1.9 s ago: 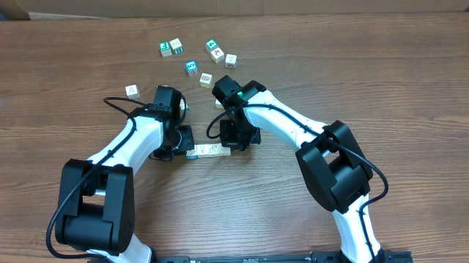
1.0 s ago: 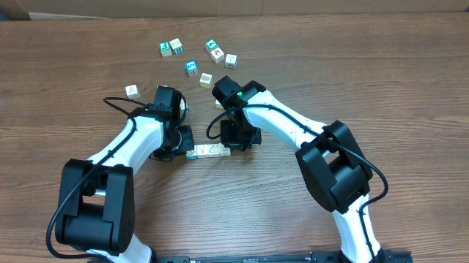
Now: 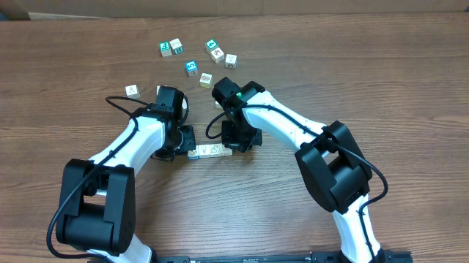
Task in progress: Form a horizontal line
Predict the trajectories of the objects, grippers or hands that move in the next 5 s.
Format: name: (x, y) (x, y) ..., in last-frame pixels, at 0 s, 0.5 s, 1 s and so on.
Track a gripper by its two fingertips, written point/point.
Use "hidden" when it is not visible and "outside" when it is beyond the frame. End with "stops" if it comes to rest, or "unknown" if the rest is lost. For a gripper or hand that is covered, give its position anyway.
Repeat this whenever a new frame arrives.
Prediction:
robot's left gripper: (185, 149)/(185, 149) (185, 148)/(185, 148) (181, 149)/(181, 149) (168, 148)/(168, 148) (148, 153)/(179, 142) (142, 154)/(173, 143) (133, 152)/(164, 138) (136, 148)/(165, 132) stops
robot's right gripper: (236, 150)/(239, 150) (238, 152)/(239, 152) (242, 151)/(243, 151) (261, 131)/(267, 131) (270, 119)/(291, 120) (267, 117)/(299, 120) (267, 117)/(299, 120) (267, 117)/(299, 119) (258, 114)/(290, 115) (240, 89)/(278, 86) (291, 58)/(334, 58)

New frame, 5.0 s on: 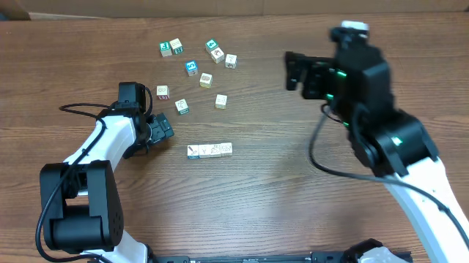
robot's right gripper: (291, 58)/(334, 58) (314, 70)/(355, 62) (314, 89)/(355, 76) (342, 127)/(387, 113) (340, 145)/(385, 131) (334, 146)/(375, 134) (323, 151)/(359, 144) stops

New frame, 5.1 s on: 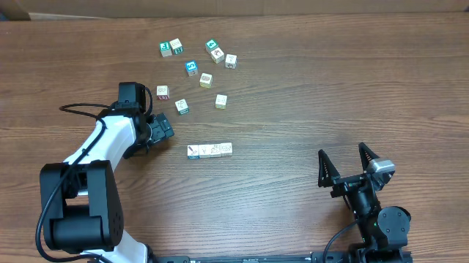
robot's left gripper: (136, 148)/(165, 132) (131, 137)/(161, 121) (129, 129)/(160, 113) (147, 127)/(176, 119) (144, 126)/(175, 120) (143, 134)/(174, 130) (137, 152)/(169, 146) (134, 160)/(167, 154) (125, 156)/(160, 152) stops

